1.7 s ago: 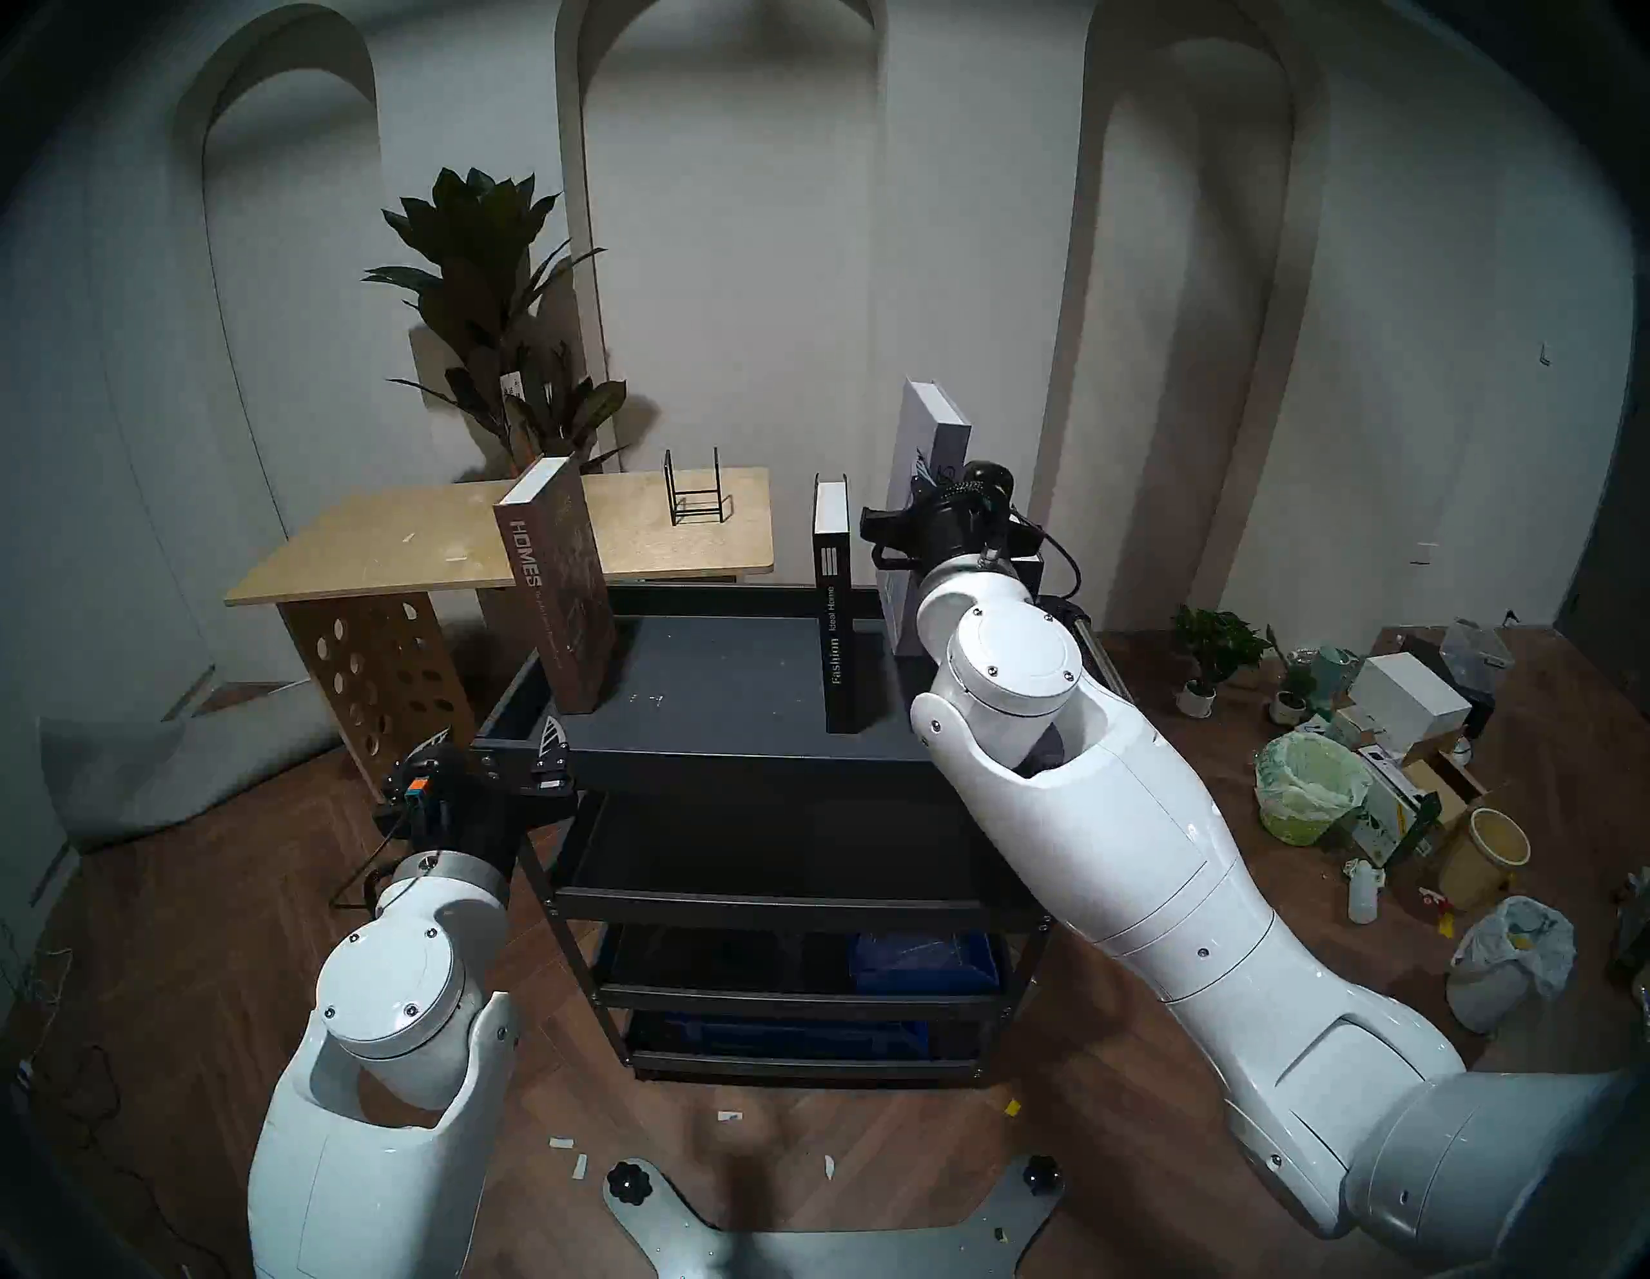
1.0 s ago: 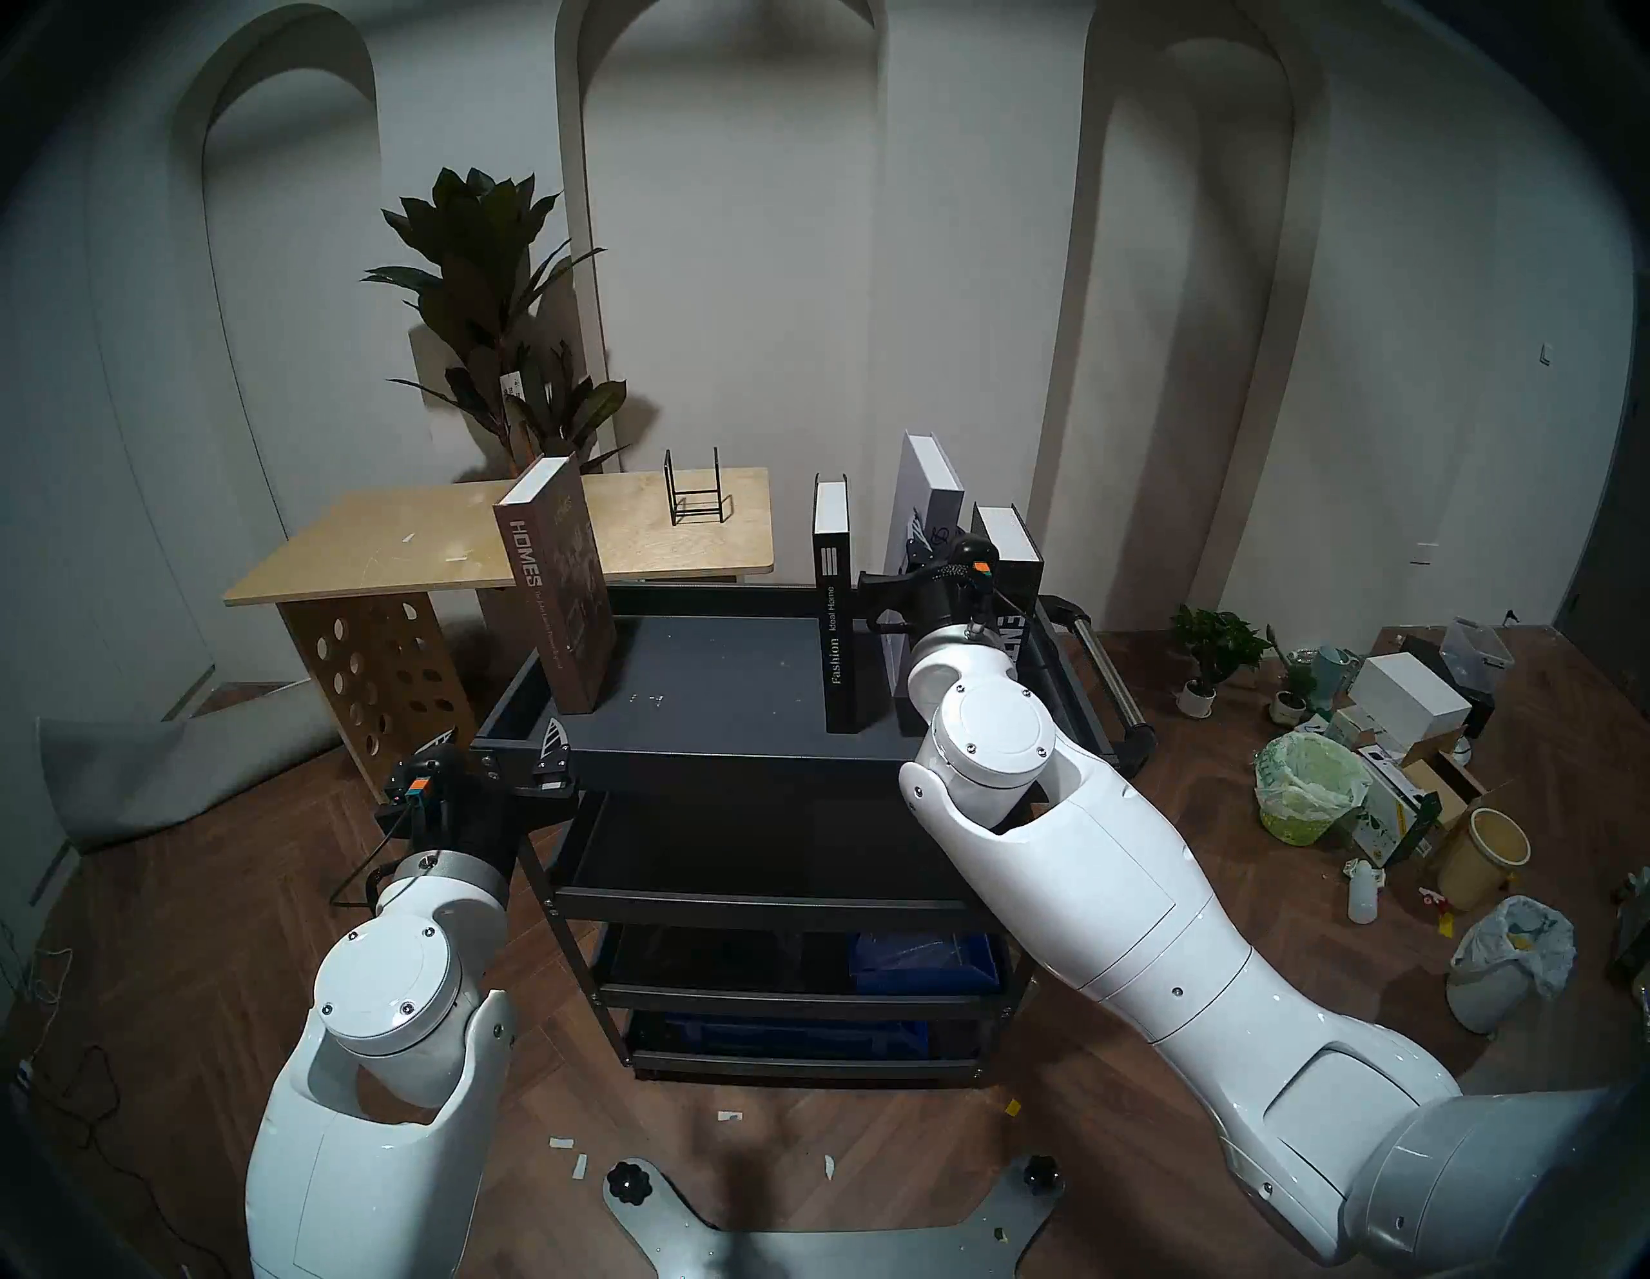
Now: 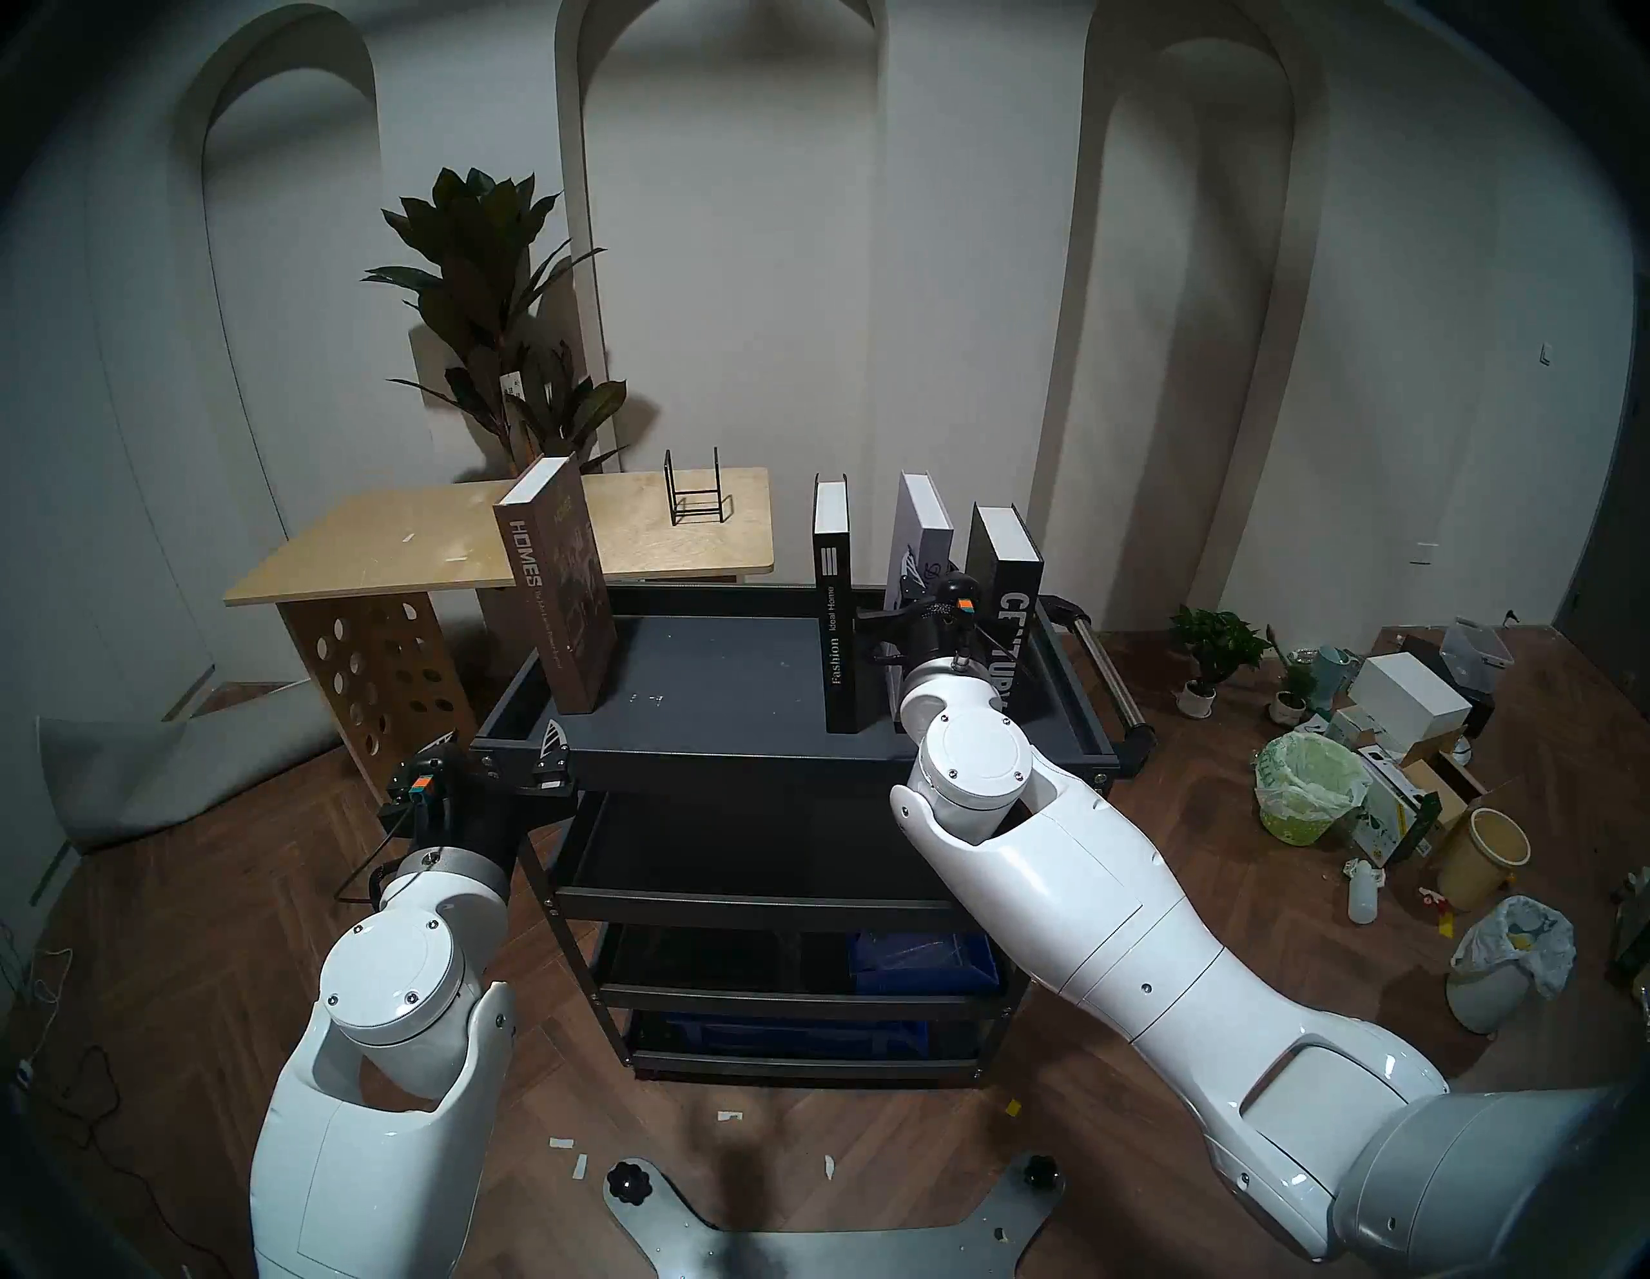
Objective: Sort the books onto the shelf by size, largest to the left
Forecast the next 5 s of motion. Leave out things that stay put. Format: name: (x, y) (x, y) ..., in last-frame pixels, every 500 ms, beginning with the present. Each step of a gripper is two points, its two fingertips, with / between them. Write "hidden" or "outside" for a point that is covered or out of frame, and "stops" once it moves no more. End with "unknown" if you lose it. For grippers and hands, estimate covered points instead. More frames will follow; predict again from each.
robot's left gripper: (454, 736)/(542, 726) (455, 734)/(543, 724) (461, 733)/(548, 723) (468, 731)/(555, 721) (482, 725)/(569, 717) (467, 708)/(555, 702) (452, 663)/(541, 658) (463, 639)/(546, 637) (464, 624)/(542, 623) (479, 598)/(553, 596) (497, 569)/(571, 566)
robot's right gripper: (922, 556)/(902, 554) (923, 566)/(903, 564) (918, 572)/(898, 570) (946, 574)/(873, 569) (963, 528)/(885, 519) (1076, 401)/(990, 377) (1315, 356)/(1228, 313) (1425, 471)/(1346, 427) (1414, 563)/(1333, 528) (1406, 607)/(1324, 577) (1405, 622)/(1323, 596)

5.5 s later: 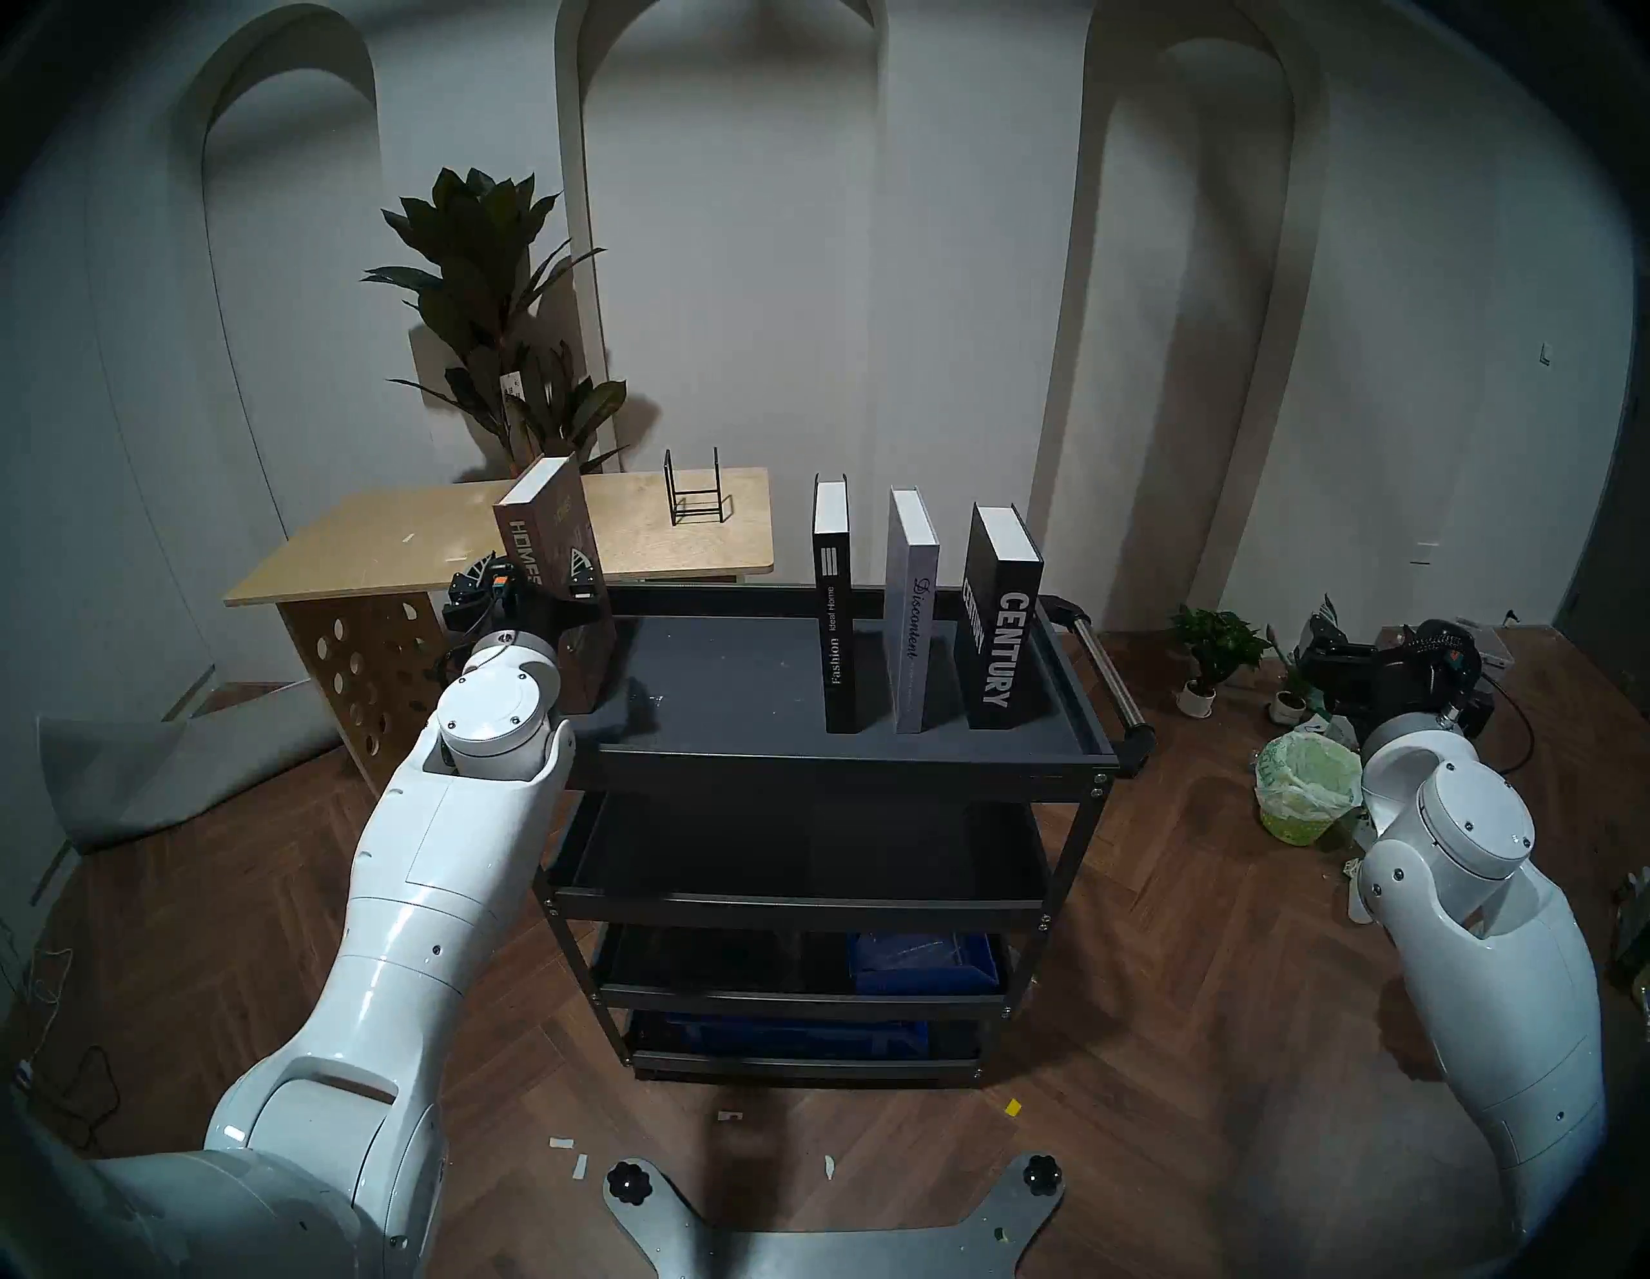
brown HOMES book: (560, 585) (560, 584) (567, 569) (623, 575) (674, 590) (703, 583) (705, 584) (711, 588) (720, 592) stops
robot's left gripper: (487, 556)/(562, 552) (489, 534)/(562, 533) (520, 520)/(547, 519) (614, 507)/(642, 510) (637, 535)/(666, 538) (676, 527)/(705, 530) (673, 537)/(701, 539) (681, 531)/(708, 533) (689, 540)/(716, 541) (697, 541)/(727, 542) (696, 541)/(731, 542)
robot's right gripper: (1392, 622)/(1311, 599) (1375, 622)/(1293, 602) (1367, 630)/(1285, 609) (1363, 635)/(1282, 614) (1377, 649)/(1297, 627) (1393, 668)/(1315, 643) stops

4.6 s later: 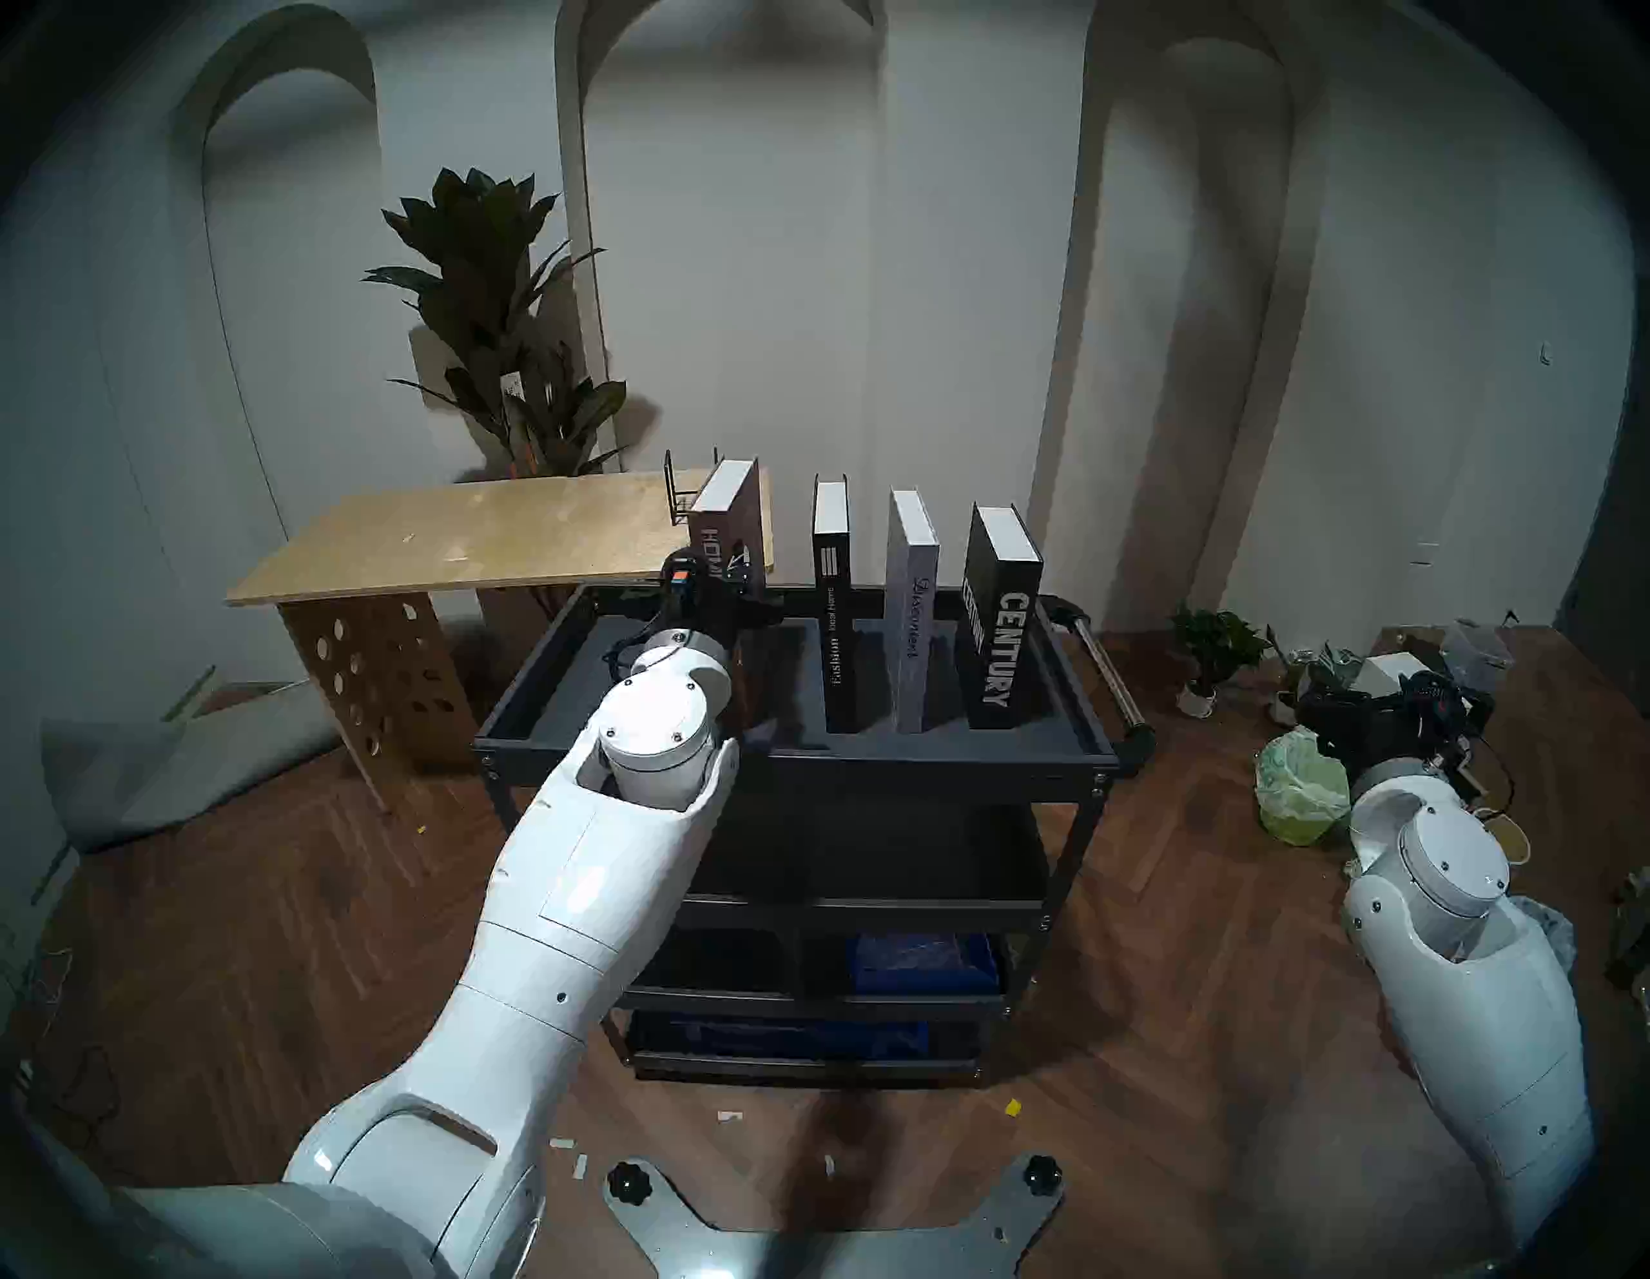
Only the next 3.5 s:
robot's left gripper: (697, 541)/(728, 542) (695, 542)/(732, 543) (689, 540)/(745, 543) (662, 518)/(741, 522) (633, 474)/(721, 480) (574, 457)/(670, 465) (518, 557)/(610, 564) (503, 642)/(590, 652)
robot's right gripper: (1389, 670)/(1311, 645) (1391, 668)/(1314, 643) (1392, 670)/(1316, 644) (1376, 670)/(1300, 645) (1340, 665)/(1264, 644) (1247, 656)/(1173, 647) (1185, 662)/(1115, 667) (1160, 690)/(1094, 701)

